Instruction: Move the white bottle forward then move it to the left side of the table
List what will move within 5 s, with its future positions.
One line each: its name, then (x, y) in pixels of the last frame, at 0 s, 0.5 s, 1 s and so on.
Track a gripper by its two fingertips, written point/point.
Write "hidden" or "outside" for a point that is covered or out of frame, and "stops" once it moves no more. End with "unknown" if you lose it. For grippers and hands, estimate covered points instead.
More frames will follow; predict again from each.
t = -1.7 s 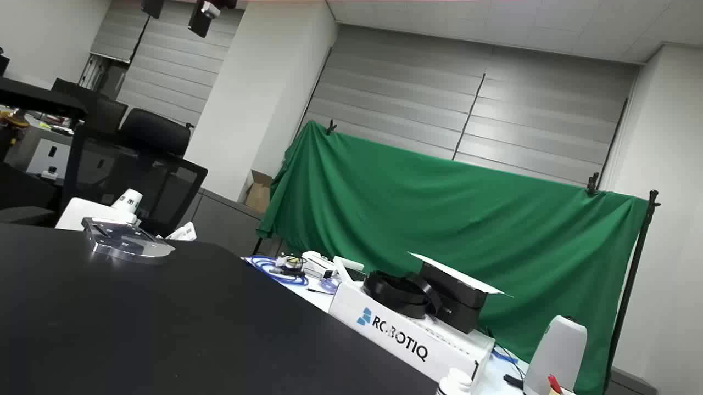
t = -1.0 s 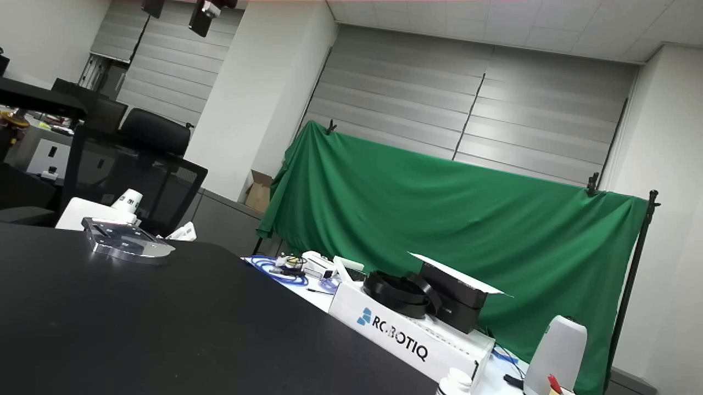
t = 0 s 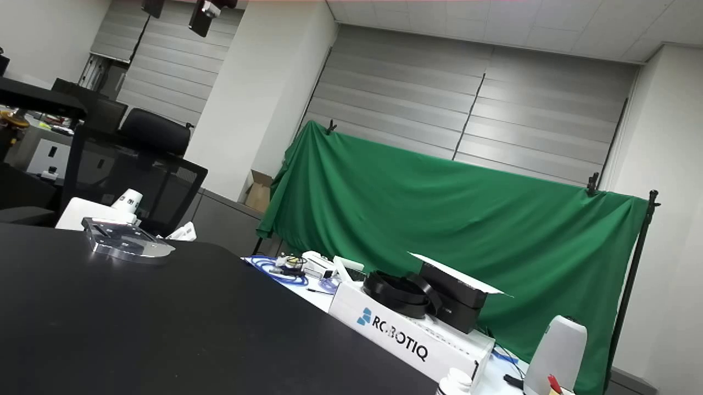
black Robotiq gripper: (151, 14)/(197, 33) (245, 59)/(295, 76) (339, 104)/(394, 119) (416, 142)/(475, 155) (422, 147)/(482, 161) (421, 153)/(481, 166) (444, 192)/(505, 206) (467, 230)/(529, 246) (478, 257)/(540, 274) (469, 283)/(527, 302) (459, 333)/(513, 356)

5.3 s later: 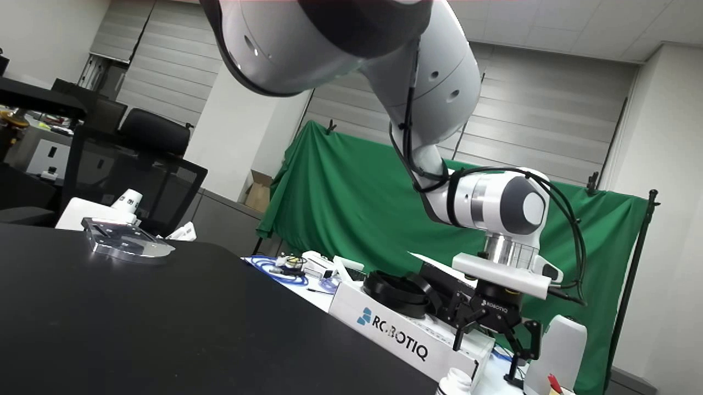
white pill bottle: (449, 394) (449, 394) (449, 394) (449, 392) (440, 350) (424, 338) (408, 325) (376, 330) (371, 331) (340, 364) (306, 379)
black Robotiq gripper: (456, 350)/(510, 377) (446, 356)/(498, 387) (443, 371)/(482, 394) (444, 374)/(468, 390) (434, 327)/(456, 338) (418, 314)/(441, 325) (403, 300)/(426, 311) (372, 300)/(397, 312) (366, 301)/(393, 313) (337, 333)/(363, 346) (299, 349)/(328, 367)

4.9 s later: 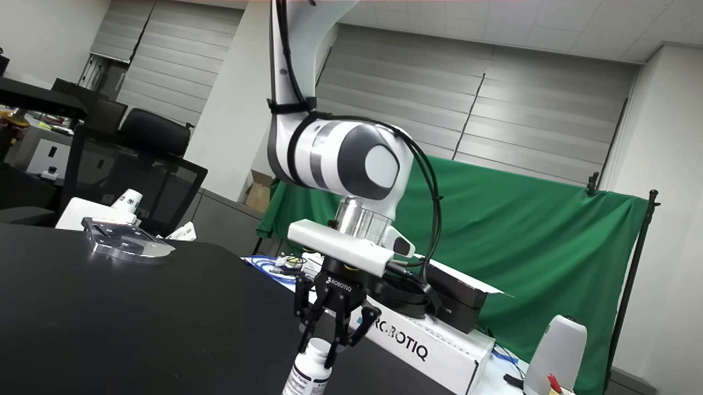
white pill bottle: (306, 379) (301, 380) (301, 380) (301, 380) (301, 380) (301, 380) (301, 380) (301, 380) (305, 375) (304, 341) (277, 285)
black Robotiq gripper: (301, 351)/(327, 368) (284, 336)/(331, 363) (299, 309)/(354, 336) (313, 284)/(370, 308) (315, 278)/(371, 302) (306, 287)/(359, 315) (292, 317)/(345, 350) (290, 338)/(342, 370) (300, 346)/(329, 362) (299, 313)/(324, 325) (273, 262)/(296, 272)

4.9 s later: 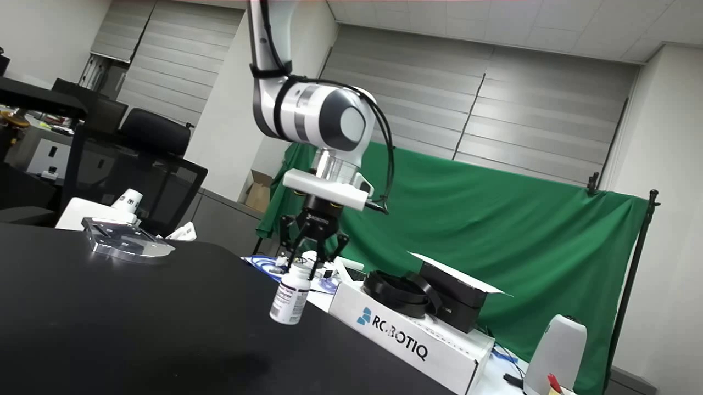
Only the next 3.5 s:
white pill bottle: (292, 293) (236, 266) (192, 255) (169, 257) (158, 271) (152, 279) stops
black Robotiq gripper: (288, 269)/(311, 280) (232, 244)/(254, 253) (188, 234)/(210, 244) (166, 235)/(189, 245) (154, 249)/(179, 258) (149, 247)/(185, 256) (161, 220)/(209, 232) (171, 203)/(221, 215)

